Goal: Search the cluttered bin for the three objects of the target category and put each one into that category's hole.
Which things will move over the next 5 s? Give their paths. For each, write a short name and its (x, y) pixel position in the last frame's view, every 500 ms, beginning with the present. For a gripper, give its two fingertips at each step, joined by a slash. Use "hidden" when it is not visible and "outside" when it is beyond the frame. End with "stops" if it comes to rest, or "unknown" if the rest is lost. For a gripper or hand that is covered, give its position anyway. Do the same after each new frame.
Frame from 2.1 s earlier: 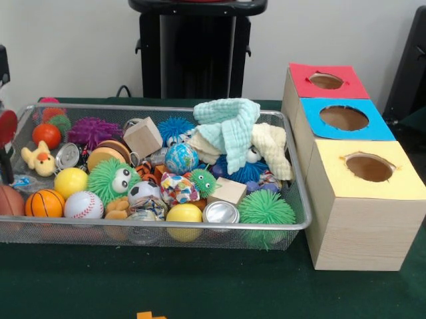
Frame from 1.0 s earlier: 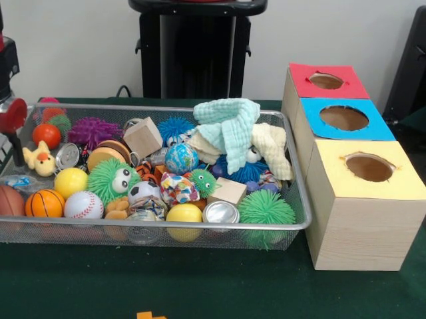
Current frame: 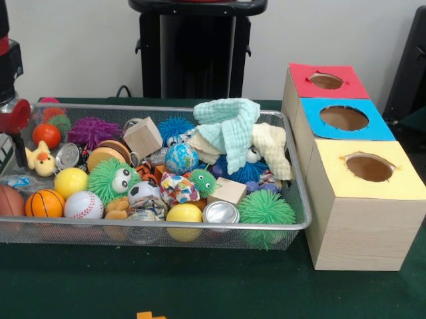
crushed clear plastic bottle: (21, 183) (21, 183) (21, 183) (21, 183) (21, 183) (21, 183) (21, 183) (21, 183) (26, 178) (35, 164) (36, 159)
yellow plush duck: (41, 159) (40, 159) (39, 159) (39, 159) (39, 159) (39, 159) (39, 159) (39, 159) (40, 158) (43, 154) (52, 154)
gripper: (14, 167)/outside (11, 171)/outside (5, 181)/outside (1, 189)/outside outside outside outside outside (15, 194)/outside (60, 179)/(38, 177) (61, 179)/(39, 177)

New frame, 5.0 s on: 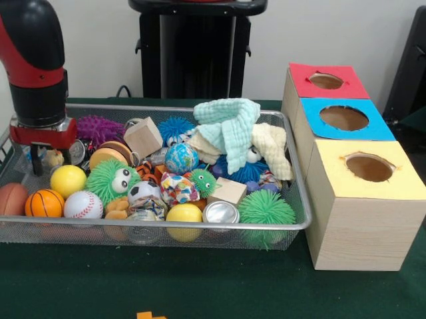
crushed clear plastic bottle: (36, 159) (36, 160) (36, 164) (37, 167) (30, 157) (29, 153) stops
gripper: (61, 179)/(39, 177) (60, 180)/(38, 178) (58, 183)/(36, 182) (53, 182)/(30, 182) (39, 169)/(16, 169) (32, 135)/(7, 134) (18, 125)/outside (25, 127)/outside (30, 134)/(5, 132) (38, 150)/(14, 149) (54, 151)/(29, 150)

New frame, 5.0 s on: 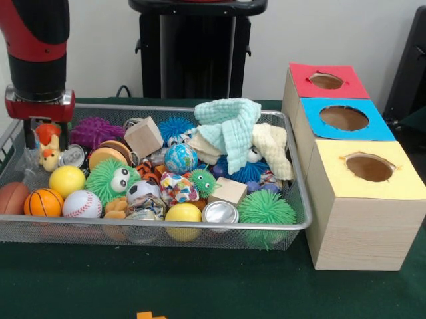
crushed clear plastic bottle: (29, 153) (33, 154) (35, 158) (35, 157) (33, 153) (34, 152) (35, 152) (38, 159) (39, 163) stops
gripper: (56, 151)/(32, 151) (64, 160)/(40, 160) (70, 167)/(47, 167) (70, 167)/(47, 166) (52, 149)/(28, 147) (43, 137)/(19, 135) (46, 141)/(22, 139) (58, 164)/(36, 163) (59, 168)/(36, 167) (58, 172)/(35, 171) (56, 172)/(36, 171)

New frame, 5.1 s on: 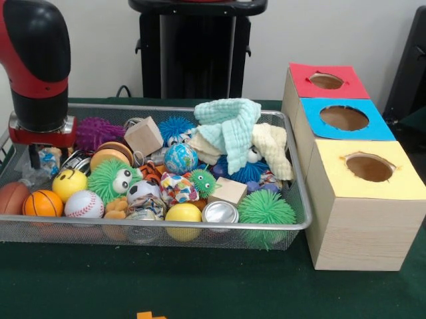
crushed clear plastic bottle: (39, 165) (39, 165) (39, 166) (39, 166) (38, 167) (38, 167) (30, 159) (15, 145) (11, 138) (30, 132) (48, 124)
gripper: (56, 172)/(36, 171) (56, 172)/(36, 171) (57, 173)/(34, 172) (57, 173)/(34, 171) (51, 173)/(38, 172) (51, 173)/(38, 172) (47, 165)/(33, 164) (27, 145)/(12, 142) (14, 135)/(3, 133) (36, 134)/(27, 133) (56, 125)/(47, 123)

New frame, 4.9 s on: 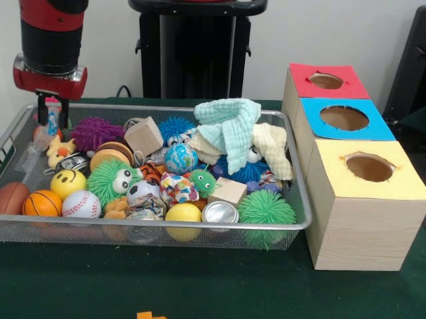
crushed clear plastic bottle: (47, 128) (52, 116) (46, 104) (50, 89) (73, 76) (101, 69) (132, 65) (149, 60) (186, 52) (214, 48) (228, 50)
gripper: (54, 127)/(45, 126) (62, 113)/(53, 111) (52, 102)/(43, 100) (46, 80)/(37, 77) (76, 66)/(66, 63) (112, 63)/(103, 61) (143, 60)/(134, 57) (161, 54)/(152, 51) (199, 45)/(191, 43) (232, 40)/(224, 38) (244, 43)/(237, 41)

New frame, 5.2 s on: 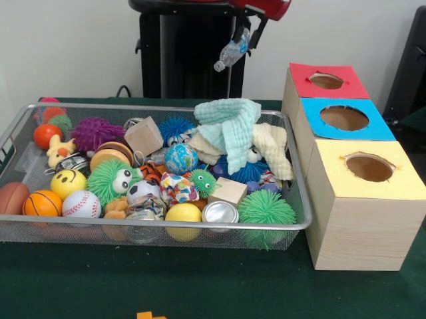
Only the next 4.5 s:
crushed clear plastic bottle: (234, 50) (242, 58) (266, 64) (276, 63) (286, 60) (310, 76) (349, 76) (365, 70) (352, 67) (331, 70)
gripper: (243, 46)/(236, 44) (255, 55)/(248, 53) (279, 59)/(272, 57) (287, 56)/(279, 54) (298, 56)/(291, 54) (327, 72)/(320, 70) (370, 68)/(362, 66) (386, 62)/(379, 60) (366, 61)/(358, 59) (345, 62)/(337, 60)

